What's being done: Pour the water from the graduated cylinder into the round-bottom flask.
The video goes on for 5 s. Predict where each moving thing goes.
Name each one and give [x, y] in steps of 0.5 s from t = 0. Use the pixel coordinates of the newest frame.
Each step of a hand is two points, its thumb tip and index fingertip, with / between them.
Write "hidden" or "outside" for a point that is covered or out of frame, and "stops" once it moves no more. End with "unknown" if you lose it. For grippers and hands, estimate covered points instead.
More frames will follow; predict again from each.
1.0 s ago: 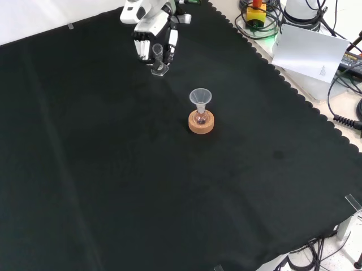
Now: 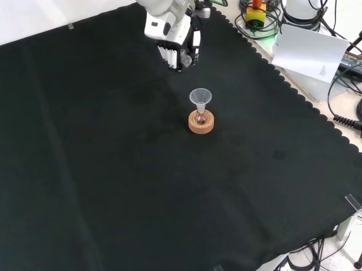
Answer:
clear graduated cylinder: [183, 60] [187, 62] [189, 65] [192, 67] [194, 68] [195, 69] [196, 71] [197, 71] stops
white five-fingered robot hand: [193, 62]/[179, 69] [198, 63]/[184, 73] [201, 65]/[188, 77] [203, 66]/[190, 79] [204, 67]/[191, 80] [205, 67]/[192, 81] stops

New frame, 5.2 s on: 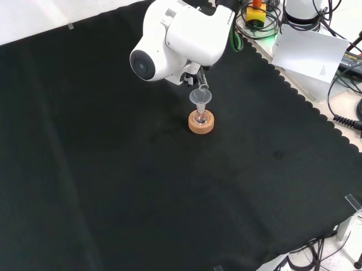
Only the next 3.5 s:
clear graduated cylinder: [200, 71] [200, 71] [200, 71] [201, 71] [202, 72] [201, 71] [197, 70] [191, 64]
white five-fingered robot hand: [208, 67]/[195, 82] [208, 67]/[195, 82] [208, 67]/[195, 82] [208, 67]/[195, 82] [210, 68]/[197, 83] [208, 67]/[195, 83] [207, 66]/[193, 81] [202, 63]/[189, 76]

